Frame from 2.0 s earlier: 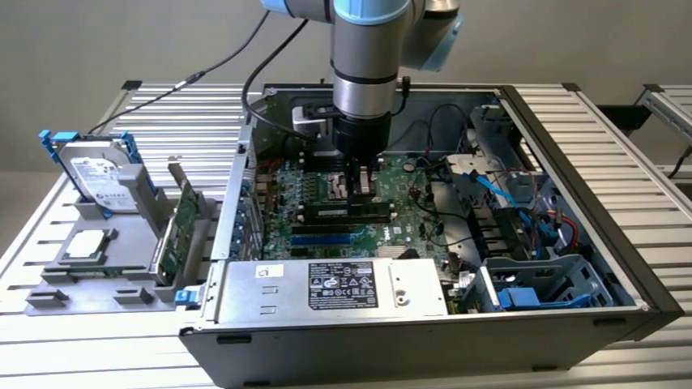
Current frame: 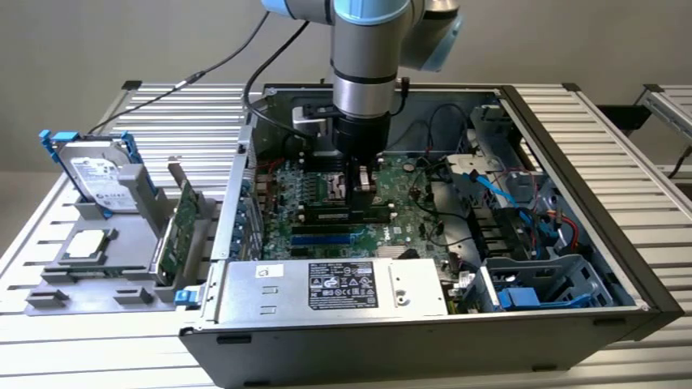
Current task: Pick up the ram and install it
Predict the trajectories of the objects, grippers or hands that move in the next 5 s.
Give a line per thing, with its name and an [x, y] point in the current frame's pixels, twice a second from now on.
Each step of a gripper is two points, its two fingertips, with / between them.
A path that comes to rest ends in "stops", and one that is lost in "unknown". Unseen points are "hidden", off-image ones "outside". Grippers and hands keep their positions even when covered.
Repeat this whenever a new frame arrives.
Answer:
gripper: [352, 206]/[355, 219] [351, 202]/[354, 217] [350, 198]/[354, 213] [350, 194]/[353, 209] [351, 199]/[352, 205] [352, 202]/[352, 202] [352, 202]/[352, 202] [352, 202]/[352, 202] [351, 204]/[351, 204] stops

